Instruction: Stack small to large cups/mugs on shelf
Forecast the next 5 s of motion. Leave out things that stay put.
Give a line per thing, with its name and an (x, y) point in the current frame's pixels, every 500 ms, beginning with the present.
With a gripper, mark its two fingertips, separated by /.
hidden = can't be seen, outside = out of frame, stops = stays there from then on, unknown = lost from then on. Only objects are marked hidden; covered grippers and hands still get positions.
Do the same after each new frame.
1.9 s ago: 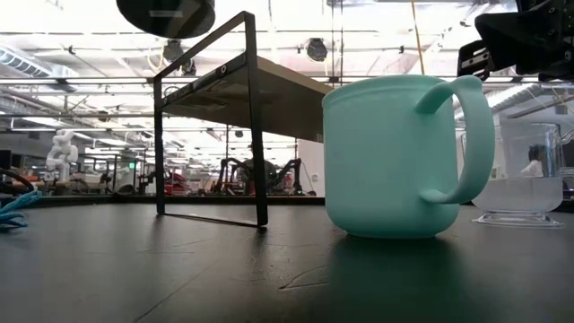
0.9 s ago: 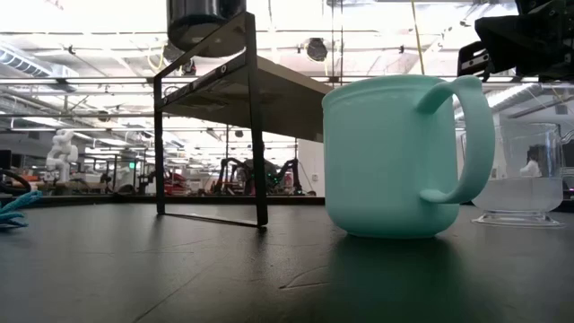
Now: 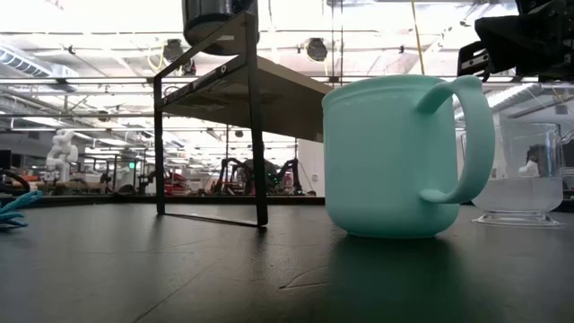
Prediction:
dark blue mug: (221, 13) (246, 19) (250, 20) (252, 30) (251, 35) (255, 34) (253, 34) (249, 46) stops
left gripper: outside outside outside (240, 6)/(247, 9) (237, 13)/(244, 16) (240, 12)/(248, 14) (239, 11)/(246, 14) (239, 34)/(246, 36) (238, 45)/(246, 45) (237, 49)/(246, 48) (237, 49)/(247, 49)

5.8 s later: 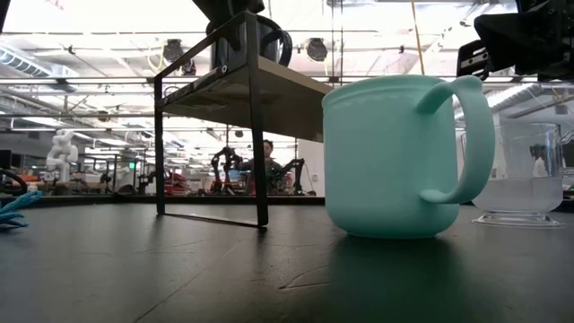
left gripper: (237, 50)/(248, 51) (237, 39)/(246, 42) (237, 28)/(245, 32) (237, 22)/(244, 27) (235, 20)/(242, 25) (230, 16)/(236, 22) outside outside outside outside outside

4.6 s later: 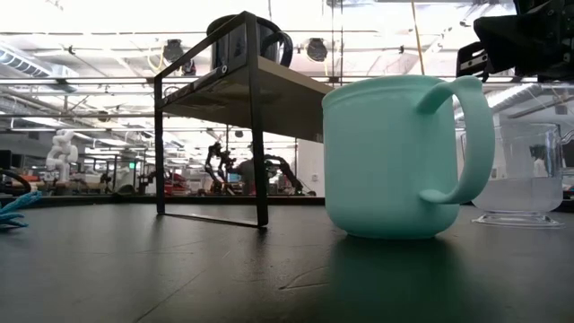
left gripper: outside outside outside outside (159, 1)/(152, 2) (143, 15)/(137, 18) (131, 32)/(125, 34) (126, 49)/(120, 51) (121, 61)/(114, 63) (118, 70)/(112, 72) (117, 77)/(110, 78)

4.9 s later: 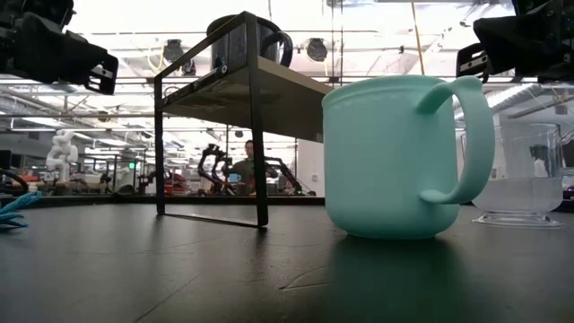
right gripper: (457, 67)/(462, 70) (453, 63)/(458, 66) (449, 59)/(455, 62) (443, 55)/(448, 57) (430, 56)/(435, 58) (422, 41)/(428, 44) (410, 11)/(415, 15) (387, 6)/(392, 10) (367, 9)/(372, 12) (351, 17)/(356, 20) (350, 47)/(355, 49)

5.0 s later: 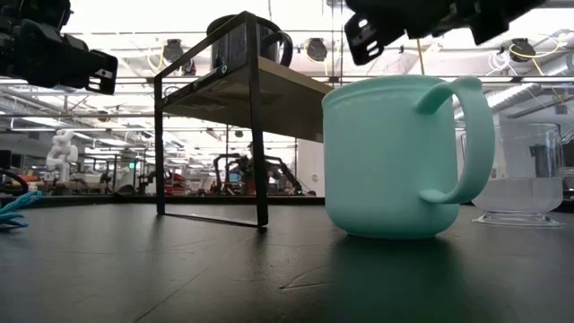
left gripper: (117, 77)/(110, 78) (116, 78)/(109, 79) (116, 79)/(109, 80) (116, 80)/(109, 81) (115, 81)/(109, 82) (115, 83)/(109, 84) (114, 89)/(108, 90) stops
right gripper: (350, 47)/(355, 49) (345, 33)/(350, 35) (345, 32)/(348, 33) (338, 49)/(338, 46) (341, 56)/(339, 51) (340, 56)/(338, 50) (338, 54)/(336, 48) (338, 54)/(336, 48) (339, 52)/(337, 47) (347, 67)/(335, 57) (361, 93)/(331, 75)

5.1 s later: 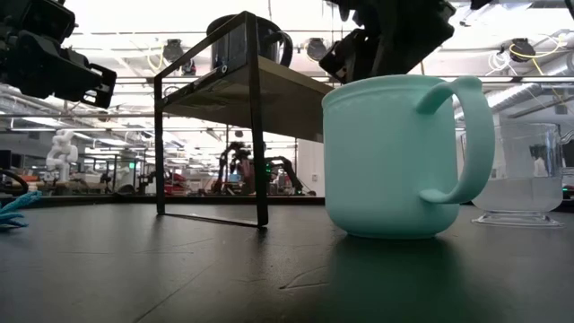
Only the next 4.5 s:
mint green mug: (397, 155) (398, 155) (398, 154) (399, 154) (420, 155) (431, 133) (429, 98) (434, 77) (427, 59) (422, 43)
right gripper: (364, 99)/(330, 79) (366, 106)/(328, 82) (366, 108)/(327, 84) (371, 109)/(331, 92) (366, 107)/(333, 94) (363, 89)/(337, 84) (365, 64)/(340, 67) (370, 50)/(346, 56) (370, 38)/(350, 46) (376, 27)/(357, 39)

